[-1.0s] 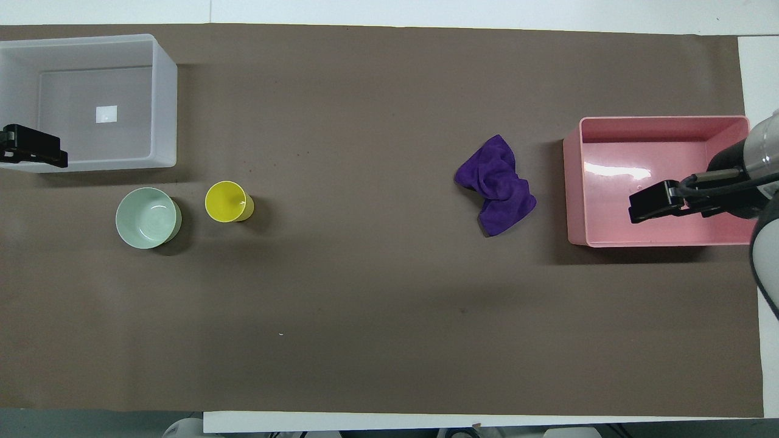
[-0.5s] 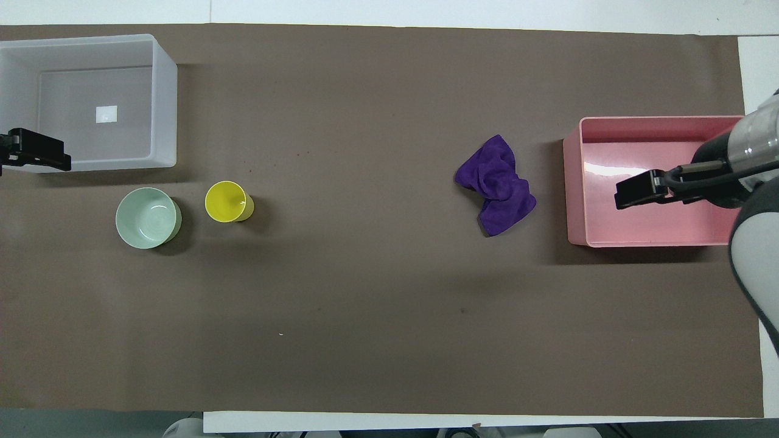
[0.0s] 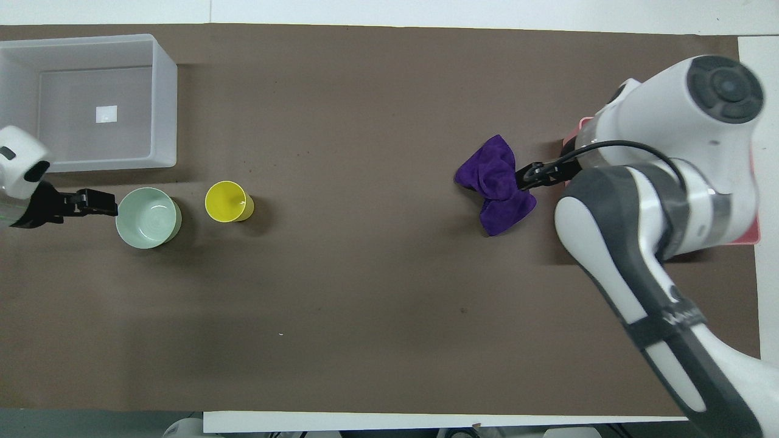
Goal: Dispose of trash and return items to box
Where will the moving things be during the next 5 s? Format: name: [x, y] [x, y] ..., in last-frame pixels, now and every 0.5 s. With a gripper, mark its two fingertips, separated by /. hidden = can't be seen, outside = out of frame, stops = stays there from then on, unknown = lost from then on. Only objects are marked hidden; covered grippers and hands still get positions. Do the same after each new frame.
pale green bowl: [148, 218] [150, 222] [144, 220] [115, 189] [97, 124] [122, 114] [125, 118] [125, 118] hidden [125, 118] [125, 118]
yellow cup: [229, 202] [229, 202] [229, 202] [229, 202] [229, 202] [229, 202] [229, 202] [229, 202] [229, 202] [229, 202] [218, 187]
purple cloth: [495, 185] [496, 184] [507, 179] [544, 171] [634, 175] [637, 194] [619, 198] stops
robot's left gripper: [111, 208]/[59, 216] [142, 233]/[115, 238] [128, 231]/[125, 231] [81, 195]/[79, 196] [64, 129]/[62, 129] [96, 123]/[95, 123] [97, 95]/[59, 105] [177, 119]/[126, 129] [205, 189]/[157, 197] [221, 206]/[178, 213] [208, 207]/[205, 207]
robot's right gripper: [572, 176]/[525, 184] [525, 176]/[489, 185] [510, 175]/[507, 176] [555, 156]/[552, 157] [653, 160]/[649, 161] [654, 184]/[651, 184] [632, 189]/[625, 190] [649, 180]/[611, 184] [672, 183]/[626, 192] [702, 210]/[646, 222] [708, 212]/[649, 225]

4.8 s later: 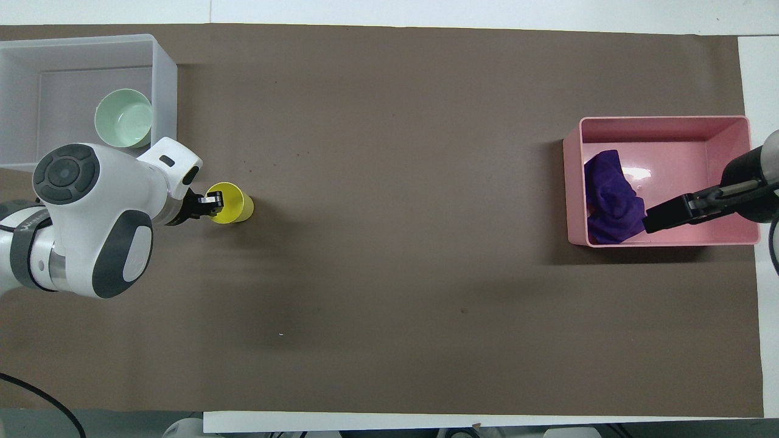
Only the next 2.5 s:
yellow cup: [229, 202] [197, 160] [155, 121] [104, 108] [118, 128] [117, 130]
robot's left gripper: [213, 208]/[197, 211] [202, 179]/[201, 179] [117, 118]/[116, 119] [74, 111]/[73, 112] [98, 134]/[93, 136] [84, 107]/[39, 128]

